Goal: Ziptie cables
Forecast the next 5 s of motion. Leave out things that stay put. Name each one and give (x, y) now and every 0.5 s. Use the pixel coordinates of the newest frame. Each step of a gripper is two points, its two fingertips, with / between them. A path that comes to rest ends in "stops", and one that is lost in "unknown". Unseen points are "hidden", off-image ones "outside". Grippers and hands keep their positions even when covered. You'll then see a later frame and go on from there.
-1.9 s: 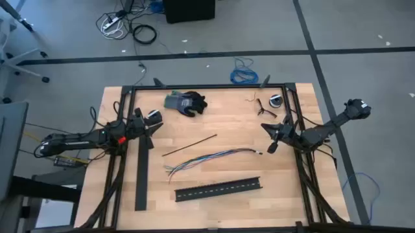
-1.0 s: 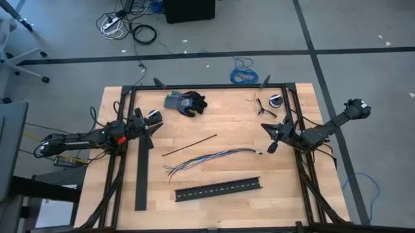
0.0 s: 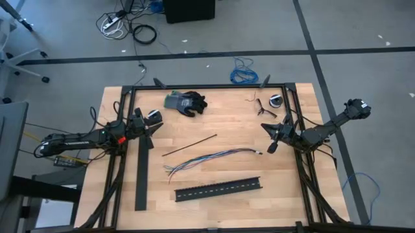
robot's left gripper: (163, 122)/(164, 124) (163, 122)/(164, 124) (161, 117)/(162, 119) (149, 101)/(150, 103) (166, 111)/(167, 114) (179, 127)/(180, 136) (184, 134)/(185, 143) (183, 128)/(186, 137) stops
robot's right gripper: (261, 124)/(261, 124) (261, 124)/(261, 124) (262, 122)/(262, 122) (263, 108)/(263, 108) (236, 121)/(237, 117) (231, 139)/(232, 133) (216, 139)/(217, 133) (213, 132)/(215, 128) (211, 136)/(213, 135) (210, 140)/(210, 137) (210, 135)/(210, 132)

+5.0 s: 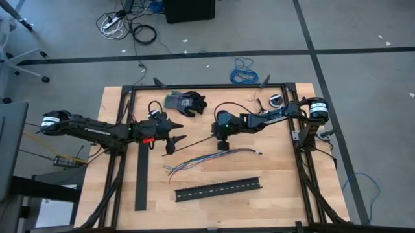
black zip tie: (189, 145) (191, 144) (188, 133) (187, 131) (185, 129) (184, 127) (184, 128) (184, 128) (185, 127) (185, 127) (185, 131)
robot's left gripper: (184, 127)/(187, 136) (184, 126)/(187, 135) (184, 126)/(187, 135) (187, 130)/(188, 140) (193, 129)/(194, 140) (205, 131)/(205, 142) (205, 133)/(205, 141) (204, 131)/(205, 139) (204, 133)/(205, 139) stops

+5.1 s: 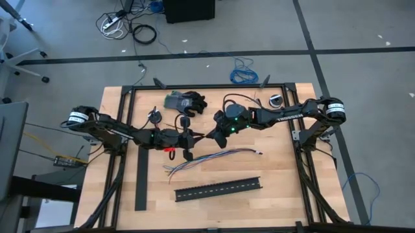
black zip tie: (185, 131) (184, 134) (183, 135) (185, 134) (189, 131) (188, 128) (188, 125) (189, 124) stops
robot's left gripper: (204, 135)/(204, 136) (204, 136)/(204, 136) (204, 135)/(204, 135) (205, 133)/(205, 133) (211, 127)/(211, 127) (204, 116)/(204, 116) (202, 111)/(202, 111) (203, 110)/(203, 110) stops
robot's right gripper: (206, 136)/(206, 136) (205, 136)/(205, 136) (204, 136)/(204, 133) (212, 127)/(212, 121) (217, 135)/(217, 129) (217, 117)/(219, 113) (211, 112)/(214, 108) (212, 112)/(214, 108) (202, 112)/(204, 108) (203, 108)/(206, 105) (202, 107)/(204, 105)

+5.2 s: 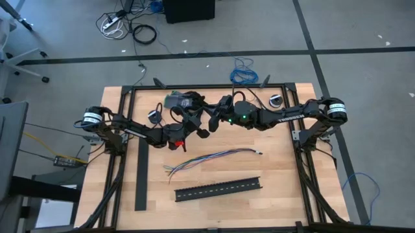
black zip tie: (187, 122) (187, 122) (191, 125) (202, 126) (215, 126) (217, 129) (221, 131) (208, 136) (204, 136) stops
robot's left gripper: (203, 108)/(203, 108) (204, 108)/(204, 108) (204, 109)/(208, 114) (200, 108)/(206, 115) (199, 109)/(205, 117) (204, 112)/(208, 120) (188, 113)/(190, 120) (195, 115)/(197, 121) (197, 117)/(198, 124) (200, 117)/(201, 123) (201, 117)/(203, 123)
robot's right gripper: (202, 107)/(203, 106) (203, 106)/(203, 106) (204, 109)/(204, 109) (208, 106)/(208, 106) (206, 106)/(206, 106) (205, 112)/(205, 112) (221, 112)/(221, 112) (204, 118)/(204, 118) (200, 118)/(200, 118) stops

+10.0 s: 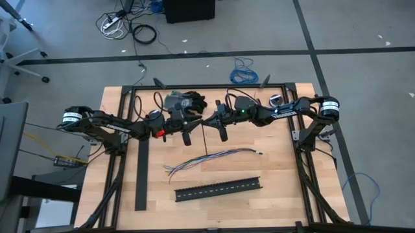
multicolored wire bundle: (207, 157) (207, 157) (207, 157) (207, 157) (207, 157) (207, 157) (207, 157) (207, 157) (203, 157) (194, 159) (185, 161)
robot's right gripper: (201, 123)/(201, 123) (201, 122)/(201, 122) (201, 120)/(201, 119) (205, 121)/(205, 114) (217, 135)/(216, 128) (237, 142)/(239, 137) (251, 151)/(255, 145) (255, 155)/(260, 147) (257, 154)/(258, 154) (234, 157)/(234, 157) (226, 147)/(226, 147)

